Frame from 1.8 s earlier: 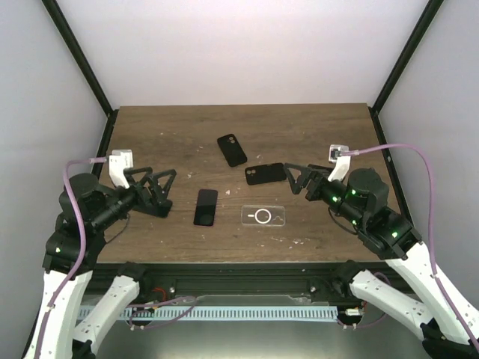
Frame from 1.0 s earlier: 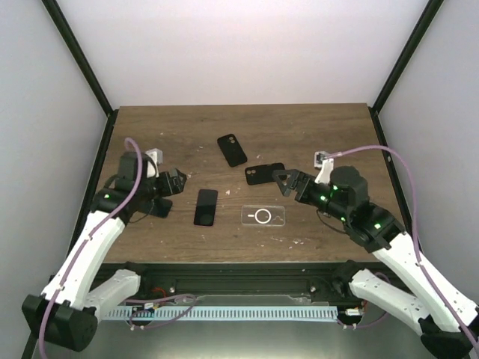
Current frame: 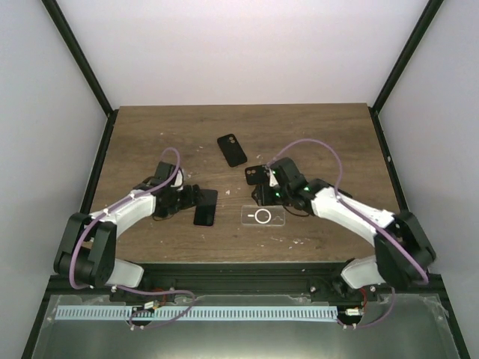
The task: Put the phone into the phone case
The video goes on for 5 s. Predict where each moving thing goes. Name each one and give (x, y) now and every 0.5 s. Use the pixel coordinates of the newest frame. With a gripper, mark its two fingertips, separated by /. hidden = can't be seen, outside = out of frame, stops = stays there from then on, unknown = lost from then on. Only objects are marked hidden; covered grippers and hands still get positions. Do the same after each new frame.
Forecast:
black-screen phone with pink edge: (206, 207) (206, 207) (206, 207) (206, 207) (206, 207) (206, 207) (206, 207) (207, 207) (207, 210) (213, 214) (234, 213)
clear phone case with white ring: (263, 215) (263, 215) (257, 217) (251, 219) (245, 220) stops
robot's left gripper: (187, 204)/(204, 197) (193, 208)/(209, 201) (192, 208)/(208, 201) (187, 205)/(205, 200) (194, 207)/(215, 204) (193, 205)/(216, 204) (198, 206)/(219, 207) (198, 205)/(217, 206) (198, 208)/(217, 209) (204, 211)/(223, 213) (227, 210)/(247, 210)
robot's right gripper: (252, 195)/(266, 194) (250, 204)/(259, 199) (254, 206)/(257, 203) (251, 202)/(251, 202) (252, 210)/(257, 211) (250, 205)/(263, 208) (251, 205)/(264, 208) (253, 212)/(265, 214) (252, 220)/(264, 223) (251, 219)/(263, 221) (259, 217)/(270, 220)

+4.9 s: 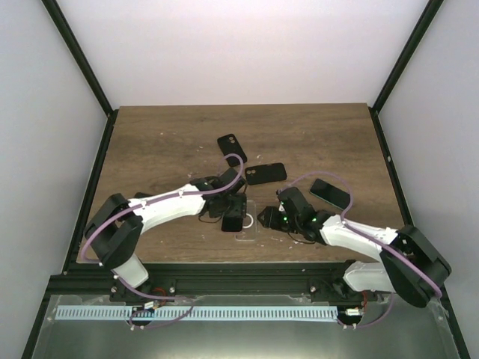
black-screen phone with pink edge: (234, 212) (238, 215) (242, 217) (244, 219) (245, 220) (245, 220) (244, 220) (244, 219) (243, 220) stops
robot's left gripper: (225, 211)/(244, 210) (231, 216)/(250, 214) (232, 217)/(251, 215) (233, 218)/(255, 215) (229, 210)/(244, 207) (227, 216)/(240, 215) (235, 222)/(238, 222) (234, 223)/(240, 222) (230, 222)/(237, 221) (232, 229)/(236, 228) (230, 227)/(236, 226)
robot's right gripper: (258, 217)/(270, 220) (262, 217)/(273, 220) (263, 218)/(274, 221) (263, 217)/(275, 220) (259, 220)/(269, 222) (255, 226)/(262, 228) (254, 226)/(256, 226) (253, 224)/(257, 225) (250, 230)/(256, 231) (249, 234)/(252, 235) (250, 230)/(254, 231)

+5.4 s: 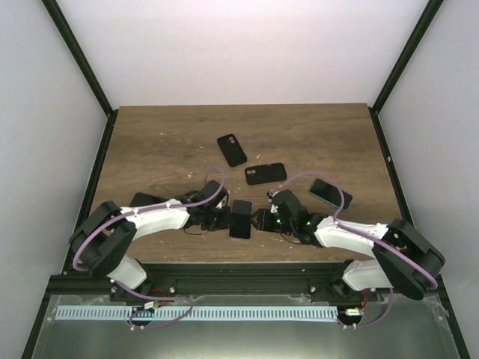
black-screen phone with pink edge: (240, 219) (240, 219) (239, 219) (237, 219) (236, 220) (235, 219) (233, 218) (229, 218) (225, 218) (222, 218) (220, 218)
clear phone case with white ring: (241, 220) (241, 220) (239, 220) (237, 220) (236, 221) (235, 220) (233, 218) (230, 219) (226, 219) (223, 218) (221, 218)
robot's left gripper: (228, 224)/(234, 223) (231, 223)/(233, 223) (230, 224)/(232, 223) (227, 224)/(231, 223) (225, 227)/(228, 225) (227, 226)/(228, 225) (225, 225)/(227, 224) (219, 227)/(223, 225) (218, 227)/(221, 226) (214, 228)/(219, 226) (214, 228)/(217, 227)
robot's right gripper: (250, 218)/(259, 220) (245, 223)/(255, 225) (241, 221)/(251, 224) (240, 221)/(248, 225) (239, 221)/(246, 225) (239, 220)/(248, 225) (235, 216)/(245, 221) (232, 215)/(240, 221) (231, 214)/(238, 220) (227, 211)/(233, 217) (223, 215)/(229, 219)

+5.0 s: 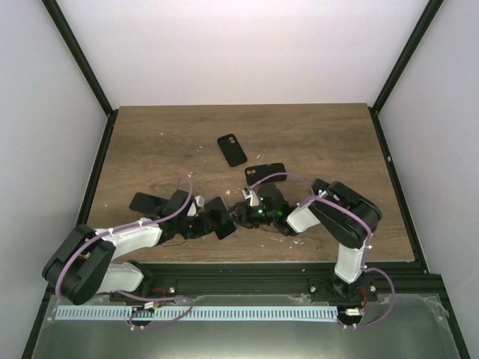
black-screen phone with pink edge: (220, 218) (223, 218) (220, 209) (221, 209) (219, 212) (220, 213) (221, 214) (223, 213) (224, 206) (225, 193) (226, 189)
clear phone case with white ring: (221, 218) (224, 218) (221, 209) (221, 209) (219, 212) (220, 213) (221, 214) (223, 213) (224, 206) (225, 193) (226, 189)
robot's left gripper: (214, 228)/(217, 227) (208, 230)/(216, 227) (203, 208)/(213, 205) (209, 204)/(211, 205) (212, 205)/(212, 205) (209, 205)/(210, 206) (209, 203)/(209, 204) (209, 203)/(209, 203) (209, 203)/(210, 204) (213, 211)/(213, 211) (215, 213)/(215, 213)
robot's right gripper: (223, 216)/(228, 220) (225, 228)/(226, 229) (222, 216)/(223, 216) (225, 220)/(225, 220) (224, 222)/(223, 222) (224, 222)/(224, 222) (226, 225)/(225, 224) (226, 224)/(225, 224) (226, 217)/(226, 216) (226, 200)/(226, 200) (226, 199)/(226, 199)

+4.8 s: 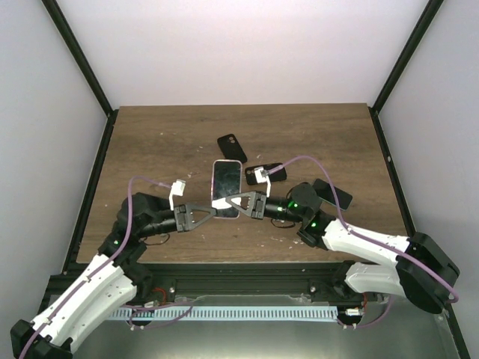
black-screen phone with pink edge: (226, 189) (226, 190) (224, 198) (223, 207) (225, 207) (228, 211) (229, 218) (229, 220) (230, 222) stops
clear phone case with white ring: (226, 189) (226, 190) (224, 198) (223, 207) (225, 207) (228, 211) (229, 218) (229, 220) (230, 222) stops
robot's left gripper: (215, 213)/(216, 212) (215, 212)/(215, 212) (209, 211)/(212, 211) (214, 204)/(215, 204) (210, 201)/(217, 200) (188, 196)/(207, 197) (182, 197)/(202, 199) stops
robot's right gripper: (226, 199)/(226, 199) (226, 198)/(227, 198) (225, 209)/(226, 209) (225, 218)/(225, 217) (226, 217)/(226, 216) (230, 221)/(232, 220) (230, 225)/(232, 225) (228, 226)/(231, 226) (229, 227)/(233, 228) (235, 220)/(245, 222) (258, 190)/(271, 192)

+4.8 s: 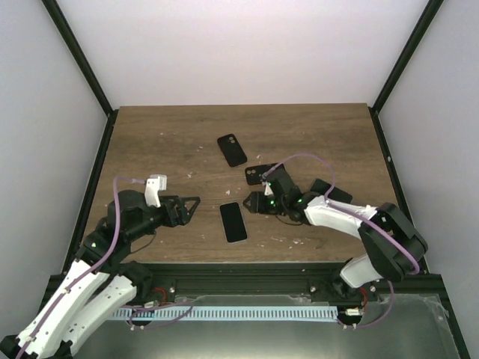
black phone case: (266, 174) (266, 174) (266, 174) (266, 174) (266, 174) (264, 172) (266, 173) (270, 191) (272, 200) stops
robot's right gripper: (244, 203)/(257, 204) (282, 170)/(297, 173) (301, 161)/(315, 168) (287, 175)/(293, 183) (275, 180)/(278, 186) (273, 177)/(274, 181) (275, 180)/(276, 180) (285, 198)/(285, 198) (284, 199)/(292, 201) (306, 163)/(319, 169) (311, 166)/(323, 173)

